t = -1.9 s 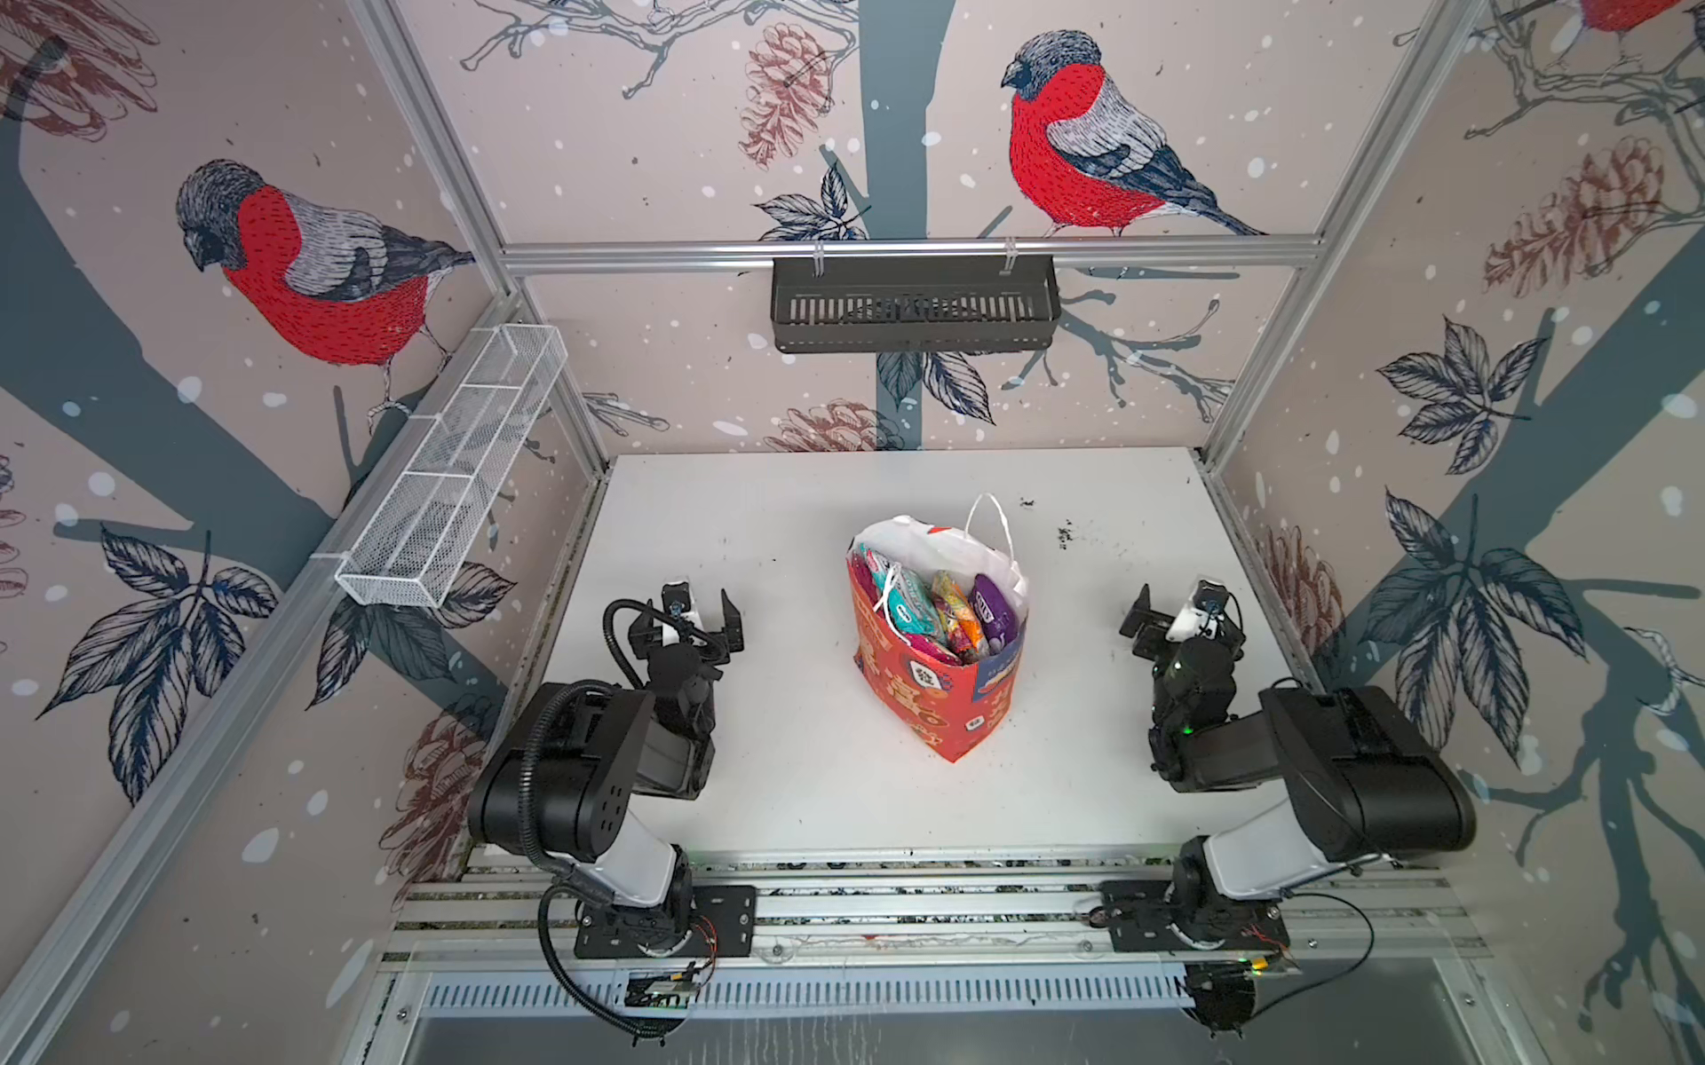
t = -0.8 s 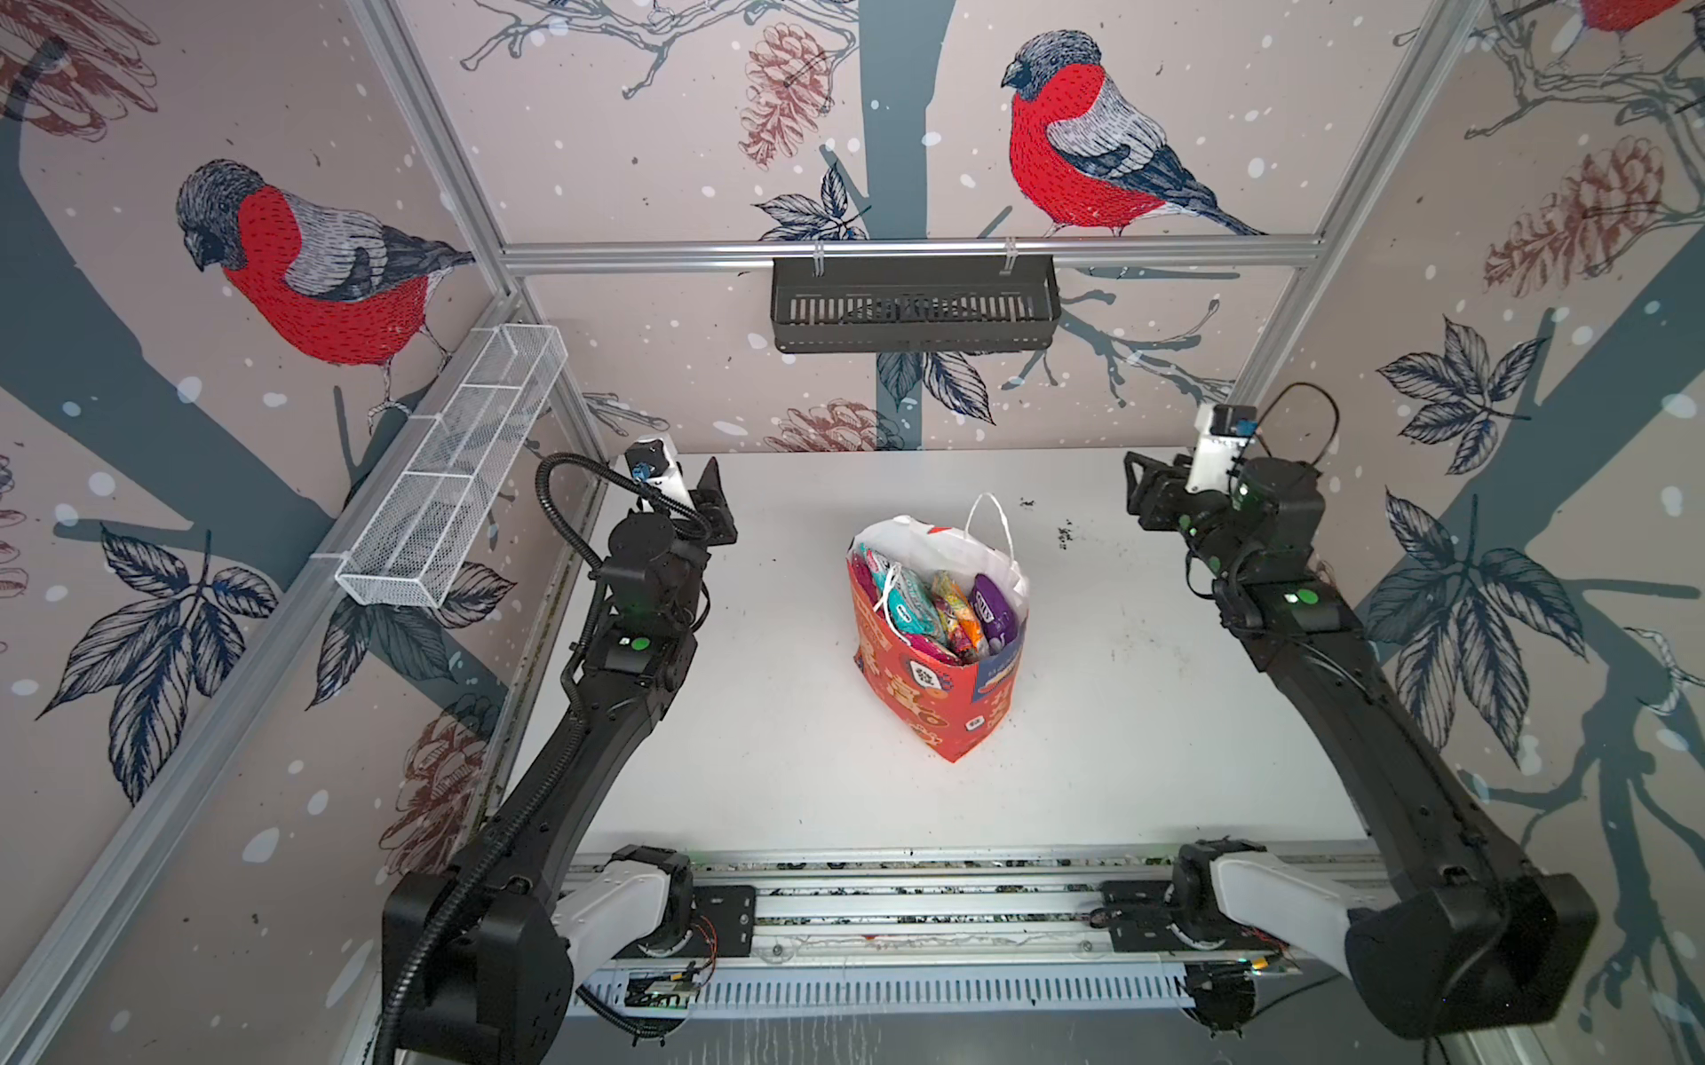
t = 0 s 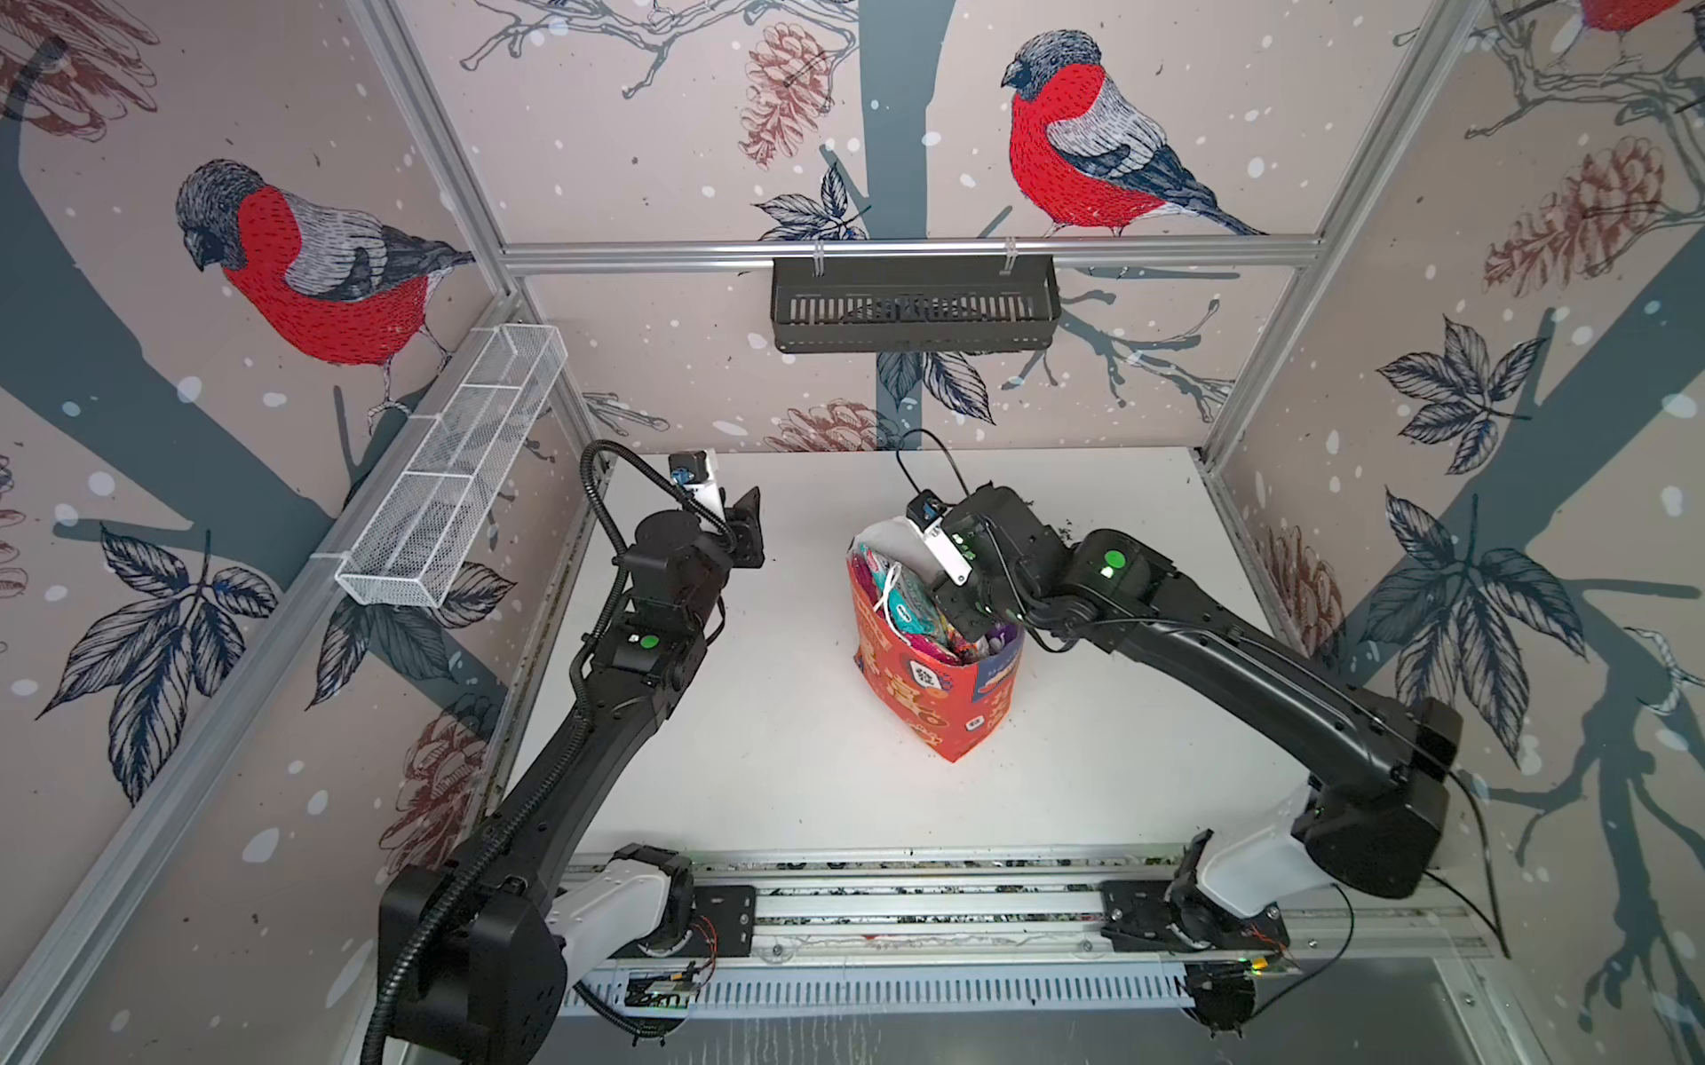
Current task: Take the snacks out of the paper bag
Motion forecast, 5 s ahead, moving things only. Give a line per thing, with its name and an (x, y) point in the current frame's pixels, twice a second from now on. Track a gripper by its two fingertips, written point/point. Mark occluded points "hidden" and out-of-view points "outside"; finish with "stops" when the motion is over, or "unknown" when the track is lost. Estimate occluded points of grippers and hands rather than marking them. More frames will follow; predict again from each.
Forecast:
orange candy packet: (954, 615) hidden hidden (980, 571) (1074, 482) (1159, 506) (1108, 558) (1056, 584) (1060, 610) stops
left gripper: (703, 493)/(757, 487) (703, 495)/(757, 490) (704, 495)/(757, 489) (706, 490)/(760, 485) (709, 490)/(762, 485) (711, 487)/(765, 482) (724, 485)/(774, 481) (739, 480)/(784, 478) (749, 469)/(789, 466) (778, 483)/(812, 487) (810, 498)/(839, 509)
right gripper: (943, 620)/(972, 599) (941, 633)/(967, 616) (952, 628)/(960, 620) (994, 568)/(999, 560) (1127, 477)/(1132, 469) (1156, 511)/(1164, 506) (1115, 546)/(1120, 539) (1083, 574)/(1086, 566) (1095, 610)/(1098, 599) (1079, 570)/(1093, 548) (1058, 506)/(1084, 485)

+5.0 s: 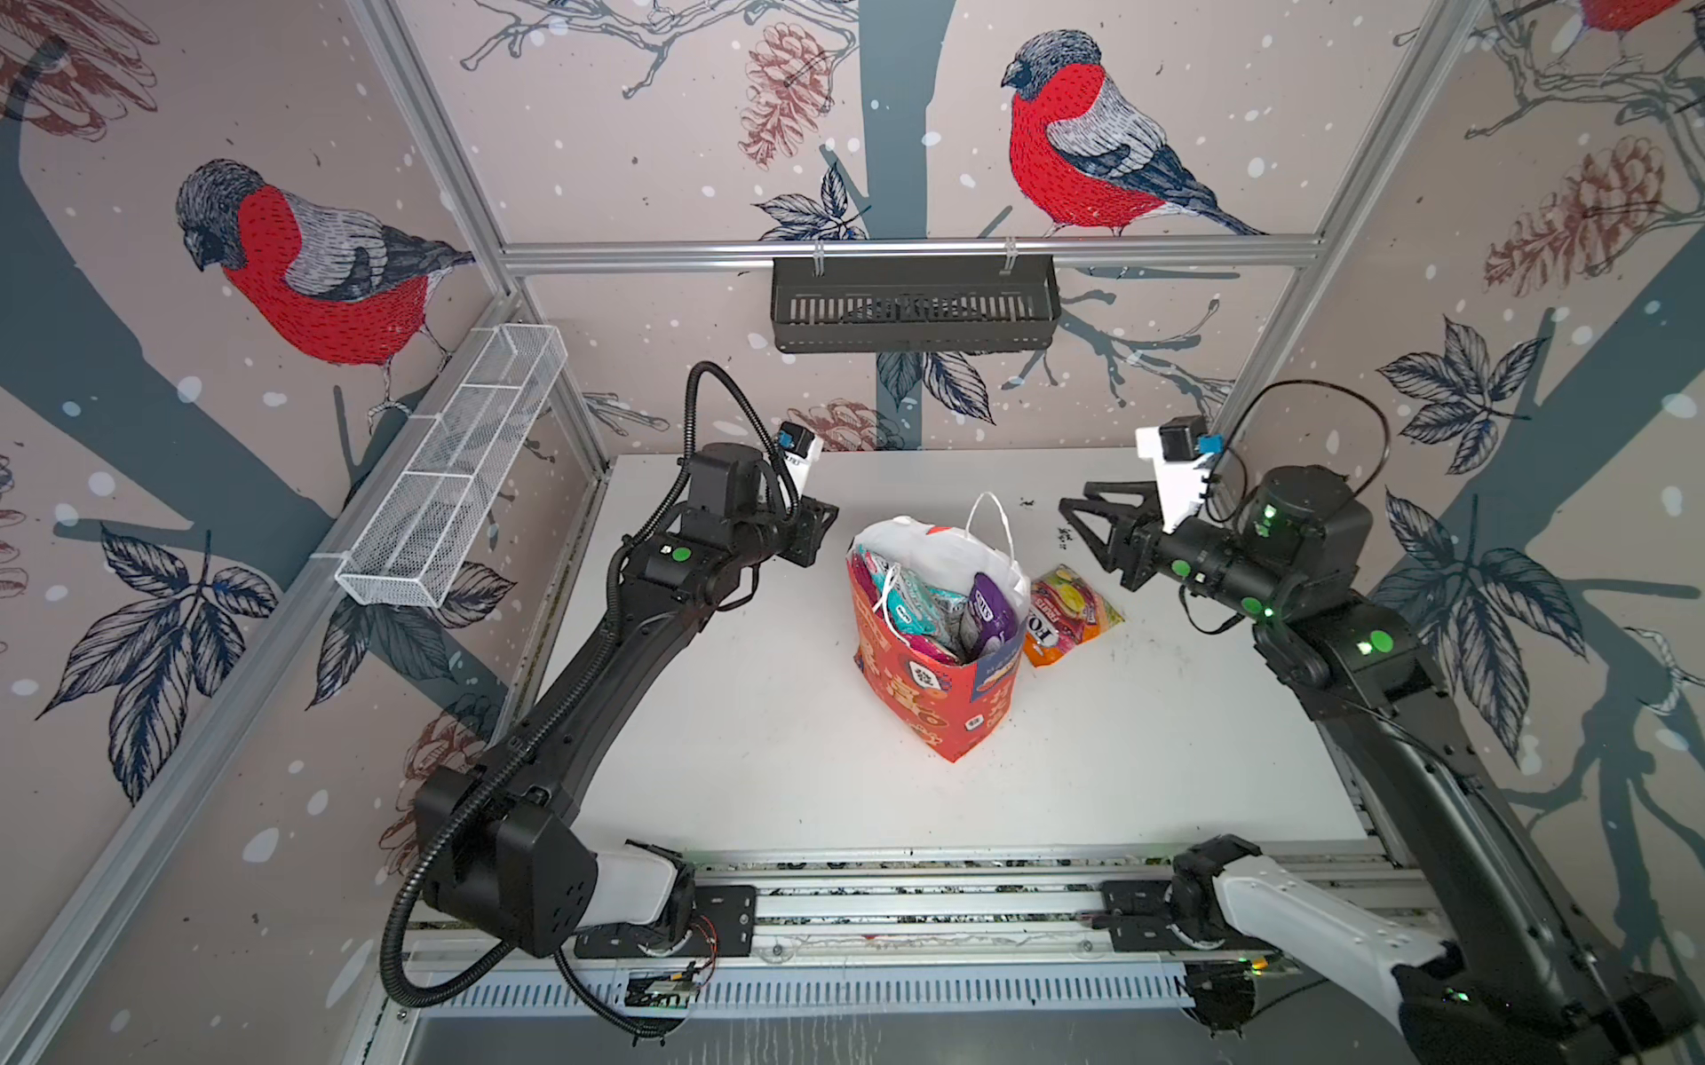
right gripper: (1058, 506)/(1084, 485) (954, 574)/(980, 549) (906, 612)/(935, 591) (898, 612)/(924, 593) (892, 610)/(908, 599) (895, 588)/(903, 580) (1001, 532)/(1009, 523) (1106, 475)/(1114, 465) (1071, 498)/(1084, 483) (962, 570)/(984, 549) (940, 616)/(965, 595)

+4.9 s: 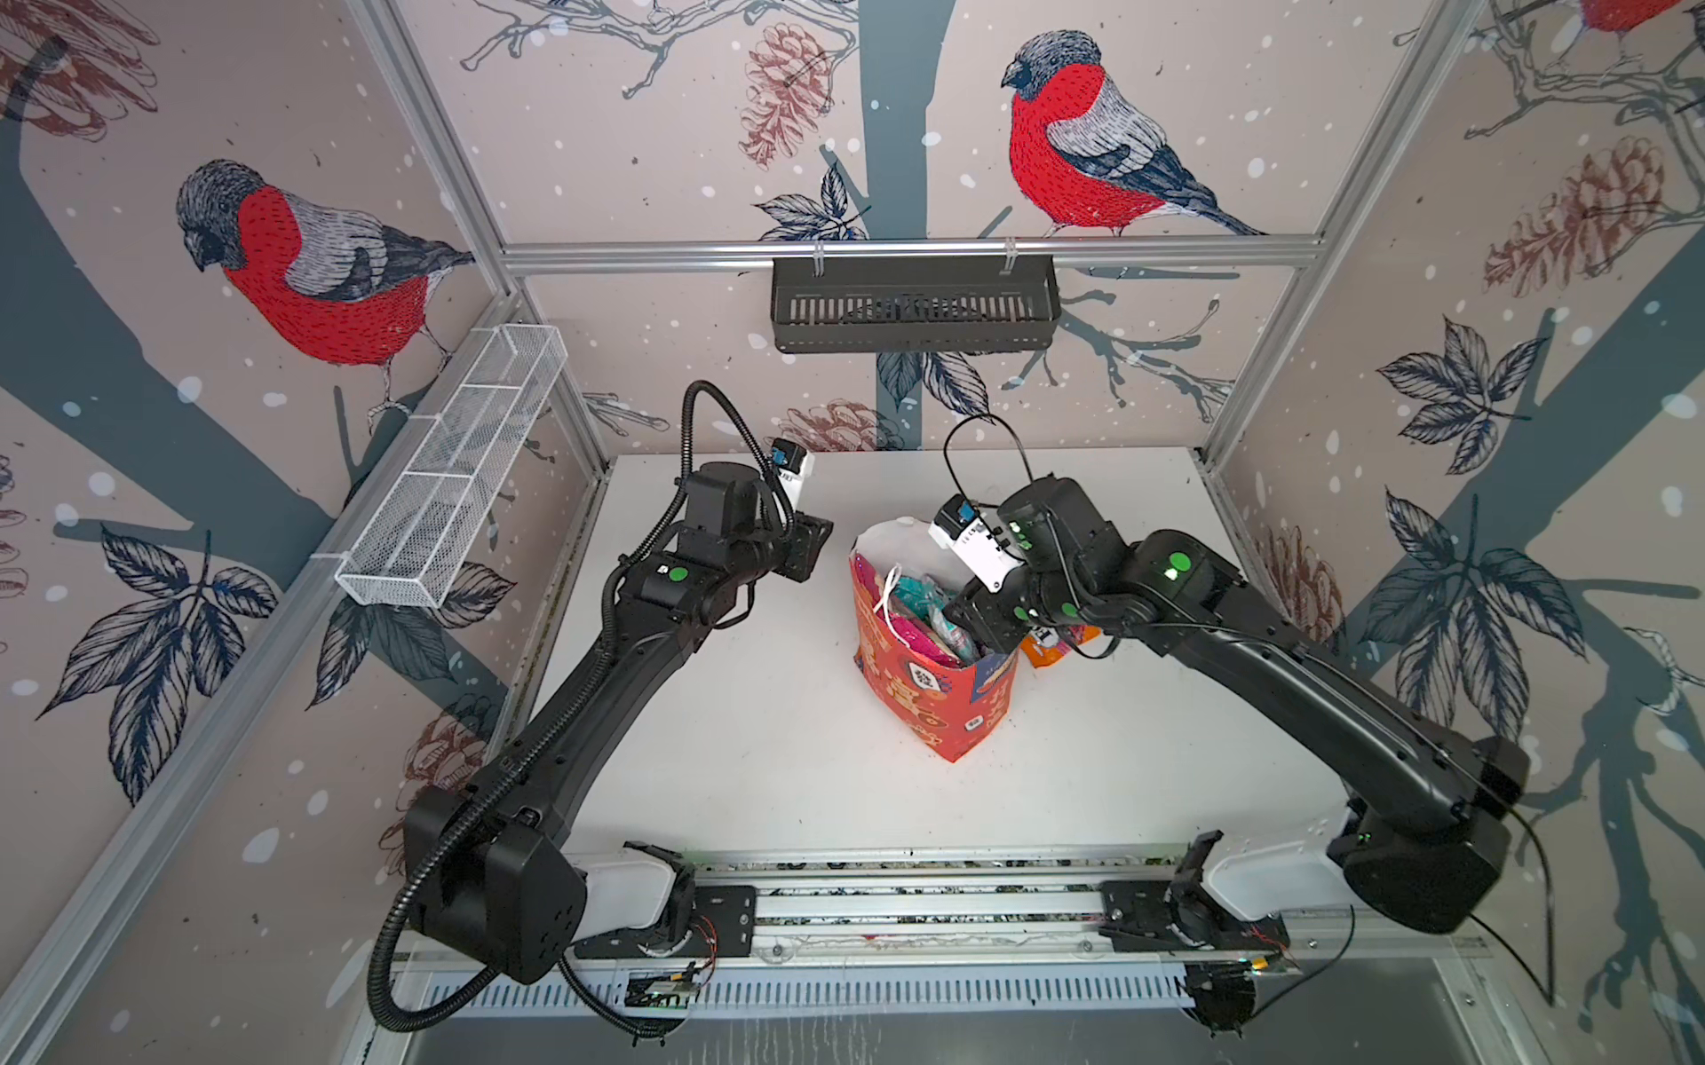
teal candy packet: (930, 612) (930, 612) (931, 612) (932, 612) (971, 538) (1035, 479) (1154, 515) (1172, 578) (1172, 620) (1172, 652) (1172, 652)
left gripper: (805, 514)/(828, 525) (807, 514)/(831, 525) (807, 517)/(831, 527) (807, 519)/(831, 530) (807, 519)/(831, 530) (806, 519)/(831, 530) (805, 518)/(828, 529) (803, 519)/(827, 530) (801, 524)/(825, 534) (801, 545)/(823, 558) (825, 639)/(842, 658)
right gripper: (943, 615)/(967, 594) (930, 618)/(956, 599) (930, 611)/(947, 598) (930, 604)/(938, 596) (987, 527)/(995, 519) (1068, 457)/(1076, 449) (1168, 477)/(1178, 470) (1149, 536)/(1166, 531) (1125, 559)/(1152, 556) (1092, 592)/(1121, 585) (1041, 651)/(1053, 631)

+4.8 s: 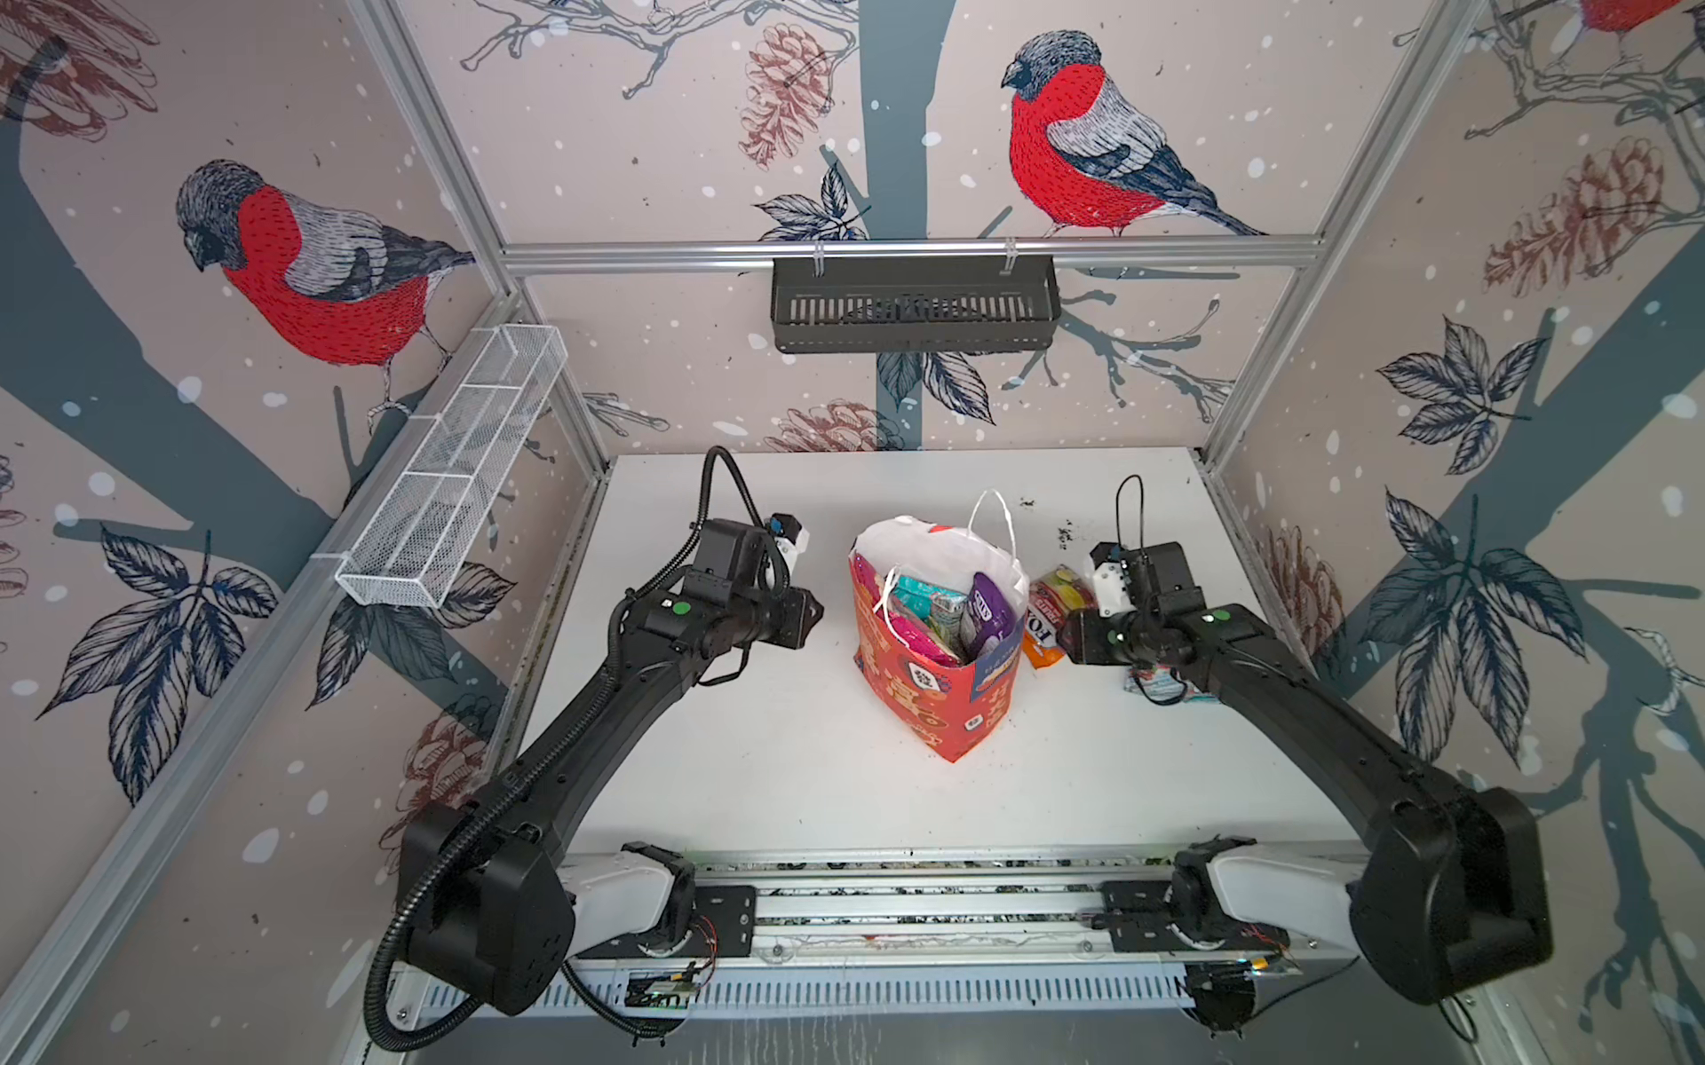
red paper bag: (938, 639) (938, 639) (940, 632) (940, 604) (933, 599) (926, 595) stops
pink chip bag: (908, 628) (908, 628) (913, 619) (905, 576) (902, 564) (899, 552) stops
left gripper: (805, 594)/(823, 610) (849, 690)/(863, 713) (876, 683)/(889, 701) (870, 632)/(878, 647) (840, 577)/(850, 586) (810, 523)/(823, 525) (859, 517)/(875, 510) (881, 540)/(905, 531) (860, 558)/(887, 552) (859, 558)/(872, 555) (851, 555)/(859, 552)
right gripper: (1058, 631)/(1071, 612) (1022, 673)/(1033, 652) (1005, 695)/(1013, 671) (973, 688)/(984, 667) (981, 653)/(994, 634) (989, 619)/(1004, 602) (996, 608)/(1012, 592) (1003, 605)/(1019, 589) (1004, 604)/(1020, 588) (1002, 608)/(1018, 592) (990, 621)/(1004, 604)

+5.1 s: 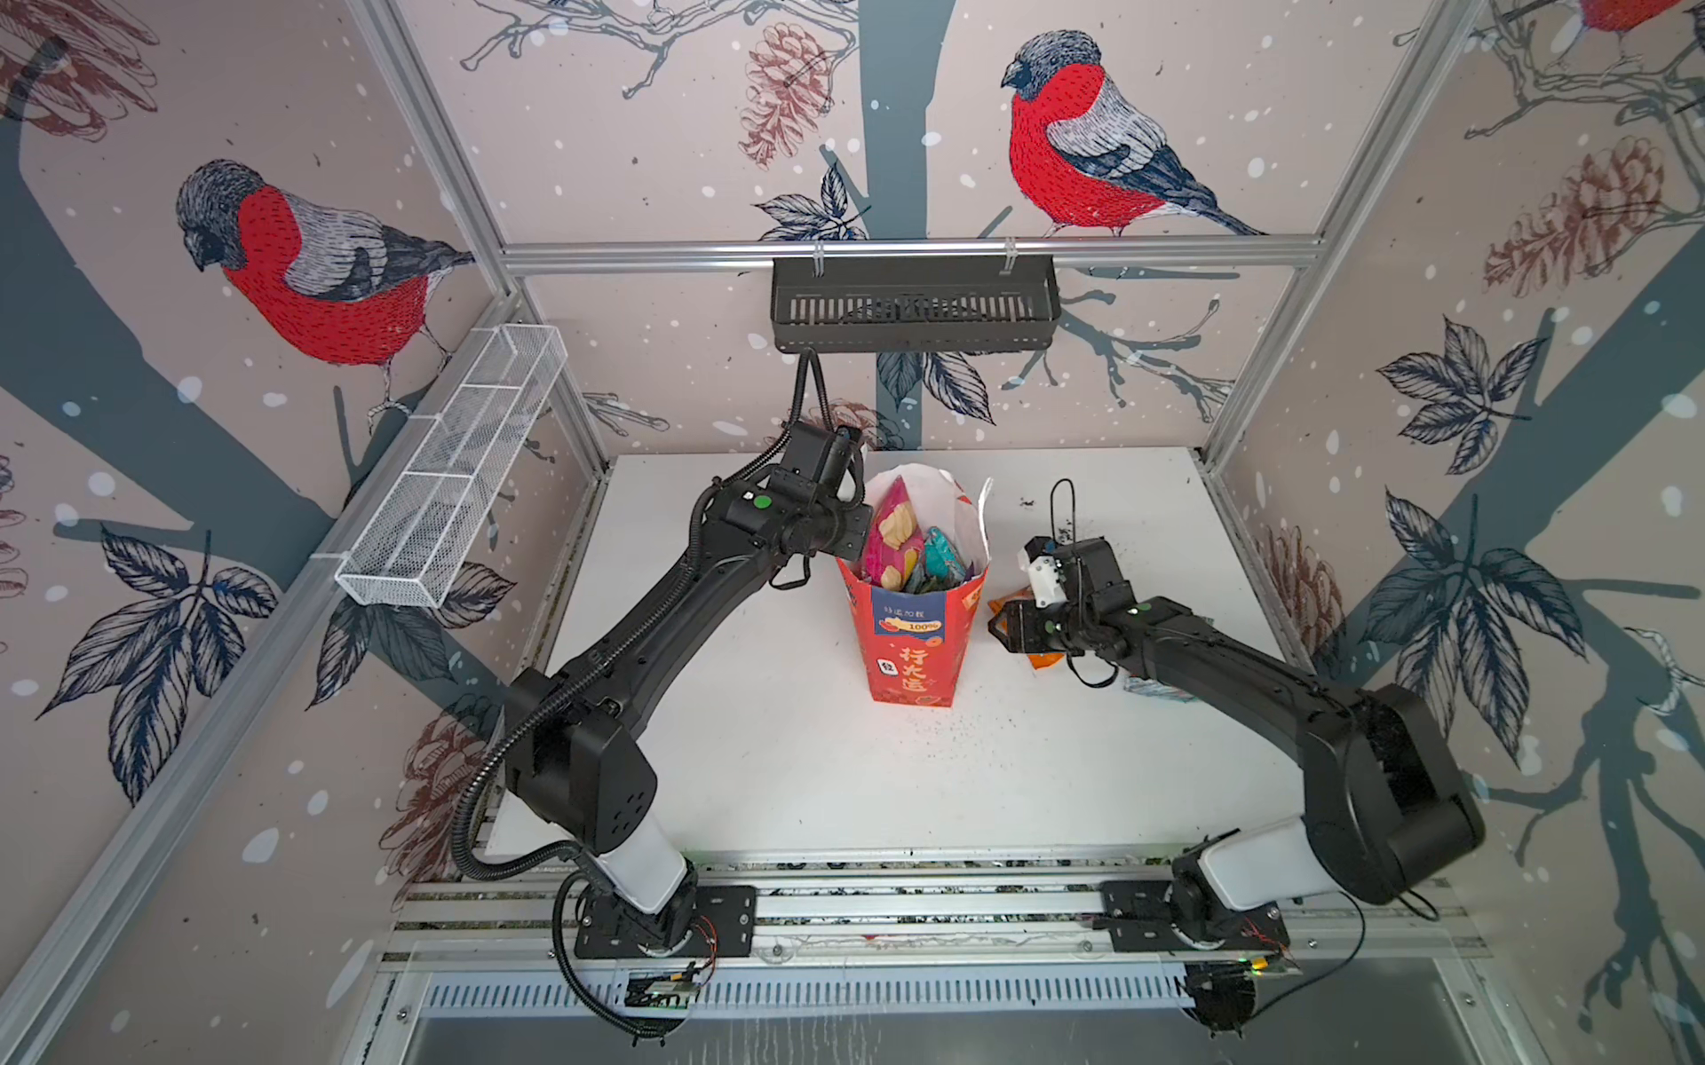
red paper bag: (914, 591) (892, 572) (878, 541) (891, 544) (919, 567) (929, 583) (936, 603) stops
pink chip bag: (890, 546) (874, 530) (870, 505) (896, 513) (927, 535) (941, 555) (951, 572) stops
left gripper: (847, 554)/(855, 551) (834, 535)/(842, 532) (846, 502)/(854, 499) (889, 510)/(897, 507) (924, 540)/(932, 538) (940, 568)/(948, 566) (949, 587)/(957, 584) stops
right gripper: (986, 626)/(999, 607) (954, 615)/(967, 596) (908, 619)/(919, 601) (981, 593)/(997, 578) (1044, 514)/(1076, 506) (988, 588)/(1014, 578) (971, 627)/(995, 618) (964, 639)/(988, 631) (971, 613)/(995, 608) (972, 591)/(996, 586) (967, 586)/(990, 578)

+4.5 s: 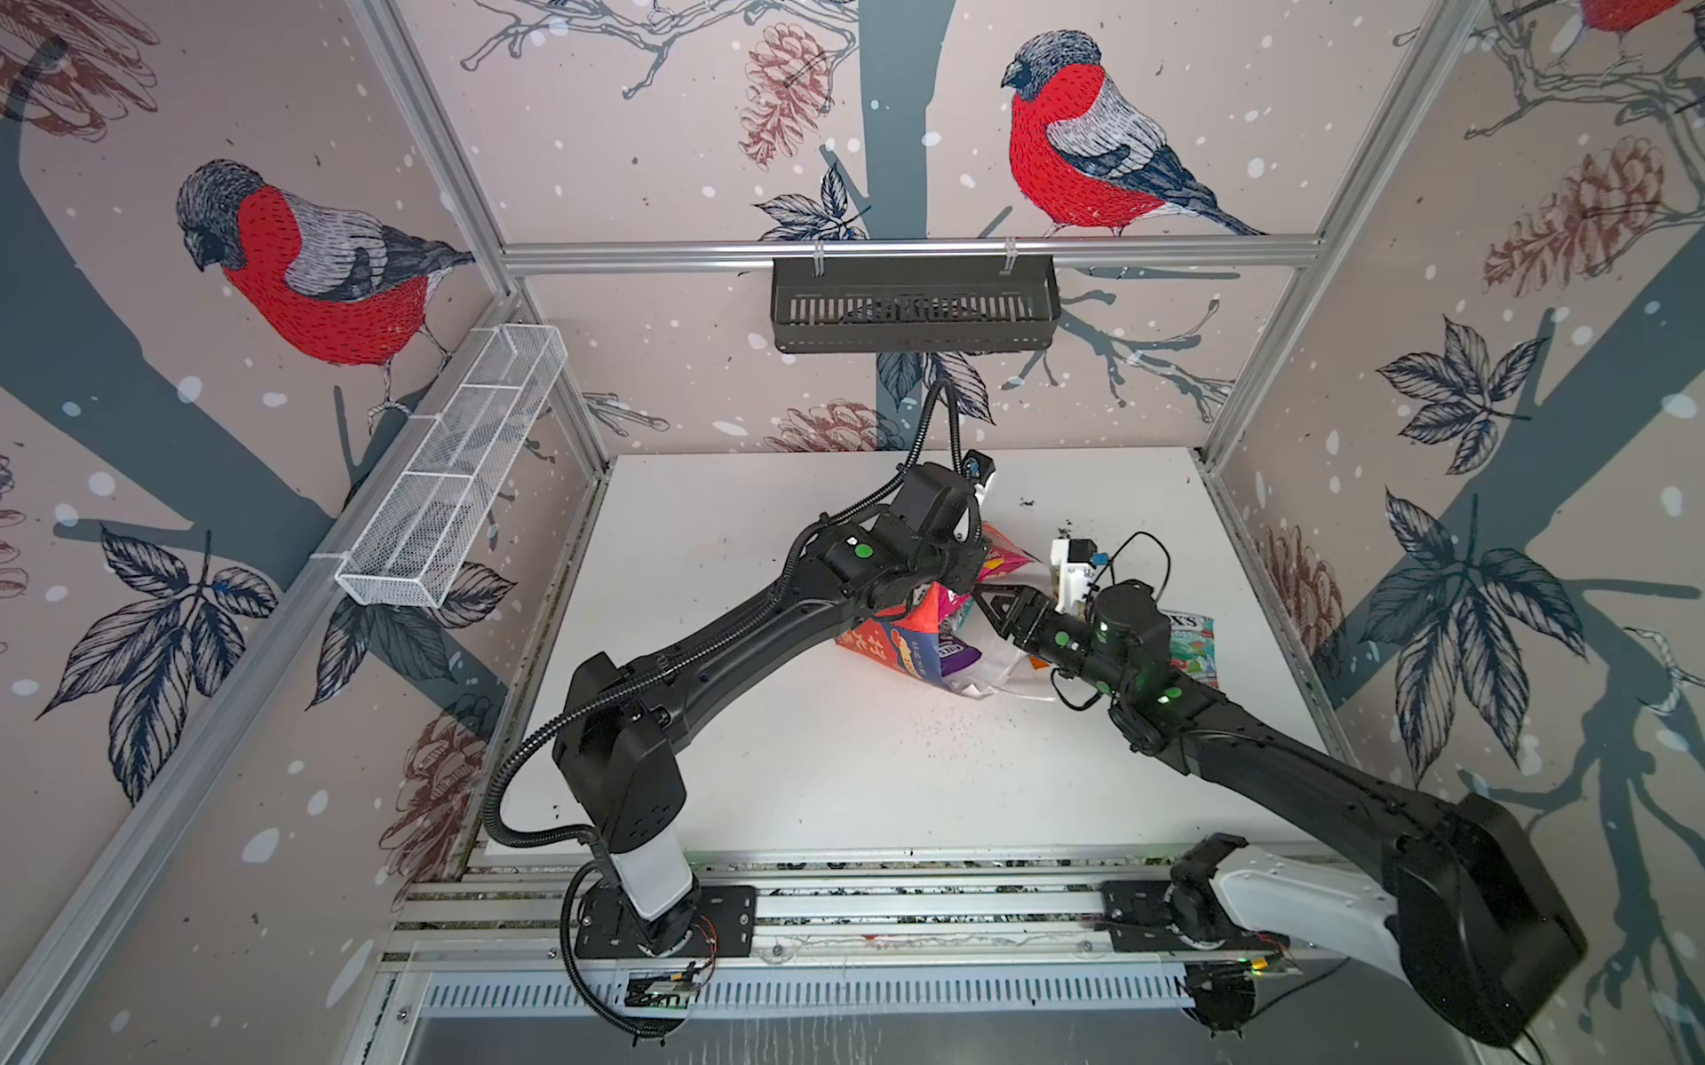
red paper bag: (938, 610) (936, 607) (933, 605) (908, 592) (883, 580) (877, 578) (873, 578) (868, 578) stops
pink chip bag: (954, 578) (952, 576) (949, 573) (928, 558) (906, 540) (905, 529) (916, 520) (931, 511) (964, 486) (1039, 442) (1083, 471)
left gripper: (959, 588)/(967, 586) (955, 585)/(963, 582) (950, 582)/(958, 579) (918, 555)/(926, 552) (882, 536)/(890, 534) (870, 537)/(878, 534) (867, 540)/(875, 537) (866, 543)/(874, 540) stops
right gripper: (972, 591)/(996, 586) (967, 586)/(990, 578) (961, 580)/(983, 570) (930, 554)/(952, 542) (903, 525)/(918, 515) (903, 510)/(912, 504) (914, 494)/(922, 489) (930, 474)/(938, 468) (969, 441)/(977, 433) (1049, 398)/(1058, 391) (1082, 416)/(1093, 410)

